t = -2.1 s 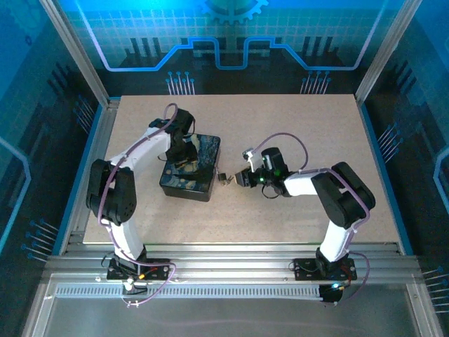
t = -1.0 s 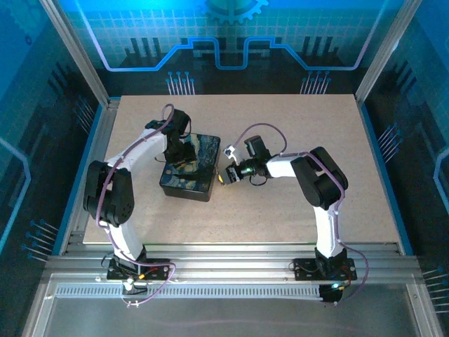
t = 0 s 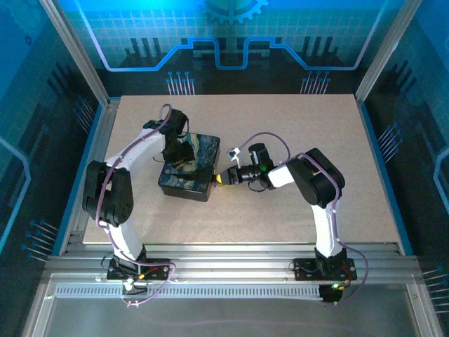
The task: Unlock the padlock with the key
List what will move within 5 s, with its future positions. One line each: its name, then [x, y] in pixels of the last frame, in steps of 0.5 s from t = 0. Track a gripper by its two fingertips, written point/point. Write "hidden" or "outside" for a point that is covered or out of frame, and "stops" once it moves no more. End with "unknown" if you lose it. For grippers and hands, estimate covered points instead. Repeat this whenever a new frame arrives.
small black padlock: [214, 177] [214, 177] [215, 176] [216, 173] [218, 168] [218, 164] [219, 164] [219, 164] [219, 164] [218, 161] [216, 158]
small keys on a ring: [217, 184] [217, 184] [217, 183] [218, 182] [218, 177] [219, 173] [221, 172] [221, 172] [221, 172] [219, 170] [217, 167]
robot's right gripper: [217, 178]/[219, 176] [217, 178]/[218, 178] [220, 177]/[220, 177] [221, 172]/[221, 173] [220, 164]/[220, 164] [222, 163]/[222, 163] [224, 163]/[224, 163] [224, 163]/[224, 163] [225, 164]/[225, 164] [223, 161]/[223, 161] [220, 158]/[222, 159]

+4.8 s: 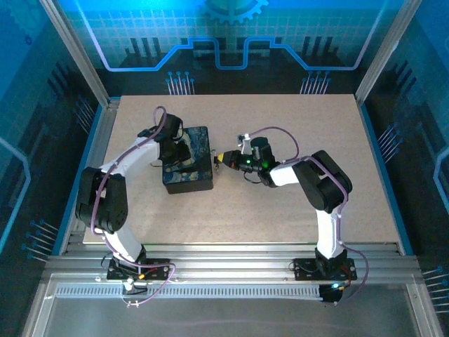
Starry Night patterned box: [187, 160] [187, 160] [187, 160] [187, 160] [187, 160] [187, 160] [184, 161] [174, 166] [173, 162] [179, 154] [180, 153]
small black padlock: [215, 158] [217, 158] [216, 163] [215, 164] [215, 164] [215, 164] [213, 165] [203, 173] [201, 171] [204, 164] [204, 163]
small keys on a ring: [217, 166] [219, 169] [219, 171] [218, 171] [218, 171] [217, 170] [215, 171] [205, 179] [202, 179] [206, 171] [207, 170]
robot's left gripper: [182, 161]/[187, 159] [182, 161]/[187, 159] [182, 161]/[187, 159] [182, 161]/[187, 159] [182, 161]/[187, 159] [181, 161]/[186, 159] [178, 161]/[187, 158] [162, 172]/[176, 167] [166, 161]/[178, 158] [173, 152]/[184, 151] [173, 151]/[184, 150]
robot's right gripper: [220, 158]/[220, 158] [217, 166]/[220, 167] [217, 163]/[220, 164] [219, 165]/[224, 166] [214, 166]/[221, 165] [217, 164]/[219, 164] [217, 169]/[221, 169] [195, 187]/[197, 186] [206, 177]/[213, 174] [207, 169]/[216, 165] [203, 161]/[213, 157]

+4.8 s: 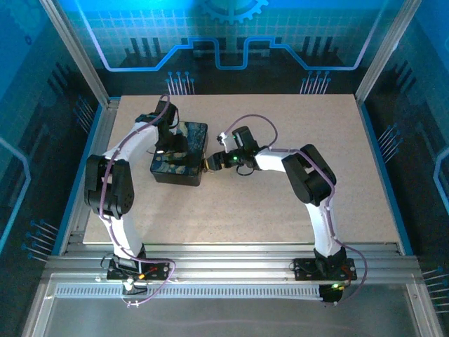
small keys on a ring: [208, 170] [206, 171] [204, 171] [203, 173] [202, 176] [199, 176] [201, 177] [201, 178] [199, 176] [201, 174] [202, 173]
robot's right gripper: [207, 164]/[217, 160] [203, 160]/[211, 158] [202, 165]/[207, 162] [204, 170]/[208, 169] [206, 171]/[209, 171] [202, 180]/[209, 175] [206, 185]/[212, 175] [207, 182]/[214, 170] [204, 178]/[212, 166] [206, 174]/[210, 169] [207, 170]/[210, 166]

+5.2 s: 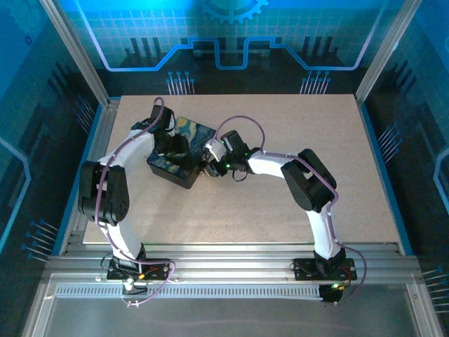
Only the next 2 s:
small black padlock: [204, 164] [210, 159] [233, 154] stops
small keys on a ring: [203, 172] [209, 165] [225, 163] stops
robot's left gripper: [176, 152]/[185, 149] [176, 152]/[185, 149] [176, 153]/[186, 150] [157, 142]/[180, 135] [147, 158]/[171, 157]
robot's right gripper: [207, 169]/[211, 165] [212, 160]/[216, 156] [232, 159]/[240, 156] [266, 151]/[286, 150] [288, 164]/[311, 162]

